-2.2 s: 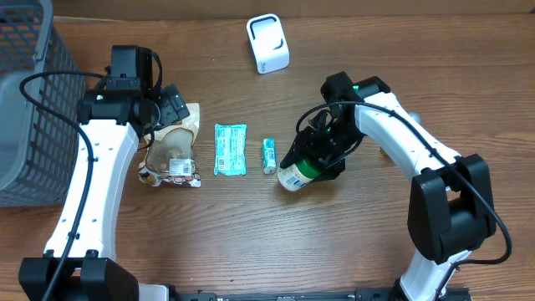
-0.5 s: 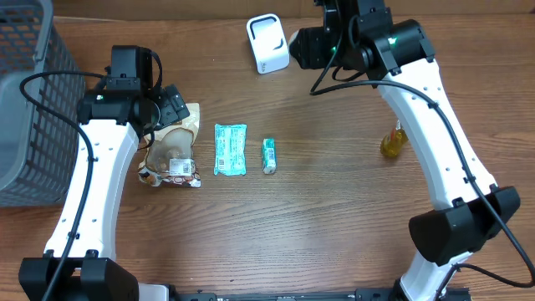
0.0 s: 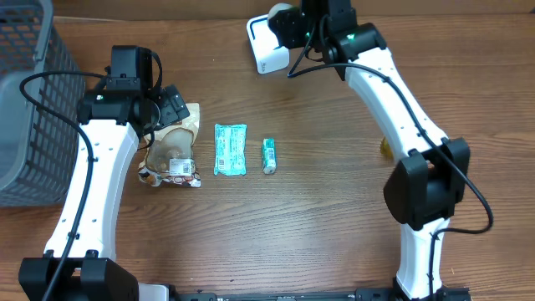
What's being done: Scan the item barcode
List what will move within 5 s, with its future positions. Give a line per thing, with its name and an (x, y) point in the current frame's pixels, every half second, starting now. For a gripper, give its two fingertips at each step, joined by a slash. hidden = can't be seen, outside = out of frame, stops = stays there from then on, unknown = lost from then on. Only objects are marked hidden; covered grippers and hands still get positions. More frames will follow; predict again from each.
white jar with green lid: (283, 20) (273, 11) (267, 12) (262, 14) (264, 13) (282, 7) hidden (334, 154) (343, 156) stops
robot's right gripper: (275, 23)/(297, 20) (267, 10)/(288, 1) (258, 5)/outside (255, 15)/(275, 4) (259, 16)/(279, 8) outside (309, 90)/(332, 84) (322, 153)/(344, 148) (333, 161)/(355, 157) (331, 161)/(369, 156) (327, 132)/(366, 129)

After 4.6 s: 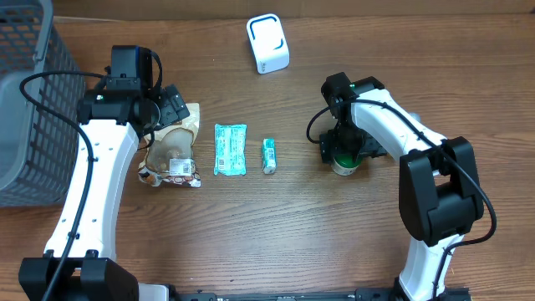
white jar with green lid: (347, 157) (347, 157) (347, 157) (349, 158) (362, 161) (364, 161) (364, 161) (363, 161) (362, 161) (358, 162) (357, 162)
robot's right gripper: (333, 161)/(371, 156) (322, 128)/(360, 126) (299, 121)/(331, 126) (295, 144)/(321, 146) (309, 156)/(334, 157) (313, 165)/(338, 166) (319, 152)/(351, 150) (331, 146)/(371, 142) (343, 158)/(381, 155) (336, 165)/(372, 171) (338, 158)/(379, 160)

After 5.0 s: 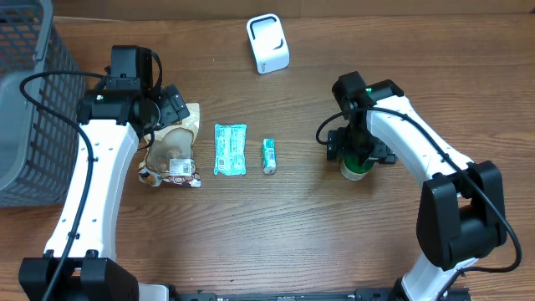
robot's right gripper: (338, 158)/(379, 160) (336, 160)/(370, 162) (332, 162)/(372, 166) (337, 154)/(374, 155) (342, 156)/(369, 155) (351, 153)/(377, 154) (349, 141)/(385, 143) (325, 119)/(358, 124) (281, 120)/(315, 122) (265, 122)/(300, 123) (252, 132)/(280, 131)

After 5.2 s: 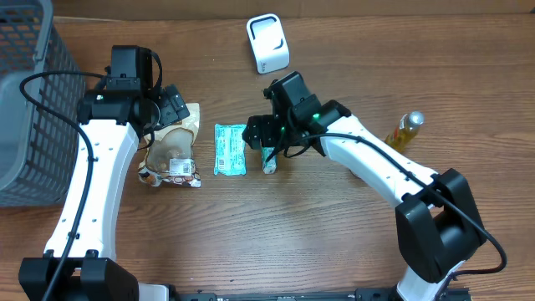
robot's right gripper: (246, 137)/(275, 135) (251, 147)/(282, 146) (254, 151)/(283, 150) (259, 154)/(281, 154) (256, 155)/(277, 154) (259, 156)/(278, 155) (262, 155)/(276, 155) (263, 156)/(275, 155) stops

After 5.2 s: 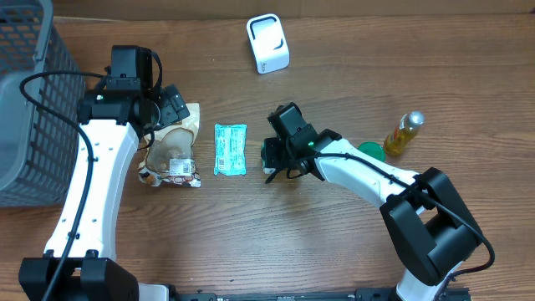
small teal tissue pack: (268, 156) (268, 156) (283, 154) (297, 153) (306, 152) (307, 150) (306, 146) (302, 145) (300, 147) stops
robot's right gripper: (265, 155)/(276, 154) (270, 154)/(271, 154) (282, 155)/(282, 155) (304, 151)/(304, 151) (310, 151)/(310, 151) (310, 149)/(310, 149) (307, 142)/(307, 142) (305, 143)/(305, 143) (302, 145)/(303, 145) (294, 144)/(310, 145) (304, 122)/(322, 124)

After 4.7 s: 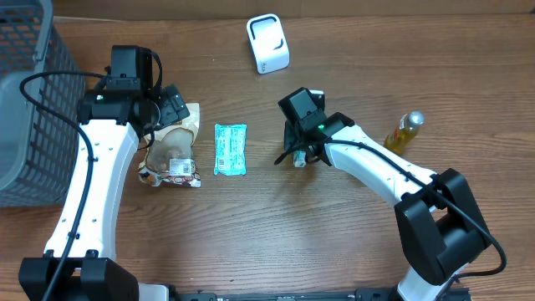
small teal tissue pack: (300, 150) (300, 150) (300, 150) (299, 150) (298, 150) (285, 151) (280, 152) stops
robot's right gripper: (293, 134)/(311, 135) (311, 126)/(329, 128) (314, 139)/(325, 141) (313, 146)/(321, 147) (309, 148)/(316, 149) (301, 149)/(309, 150) (291, 145)/(312, 147) (279, 138)/(315, 142) (286, 142)/(312, 145) stops

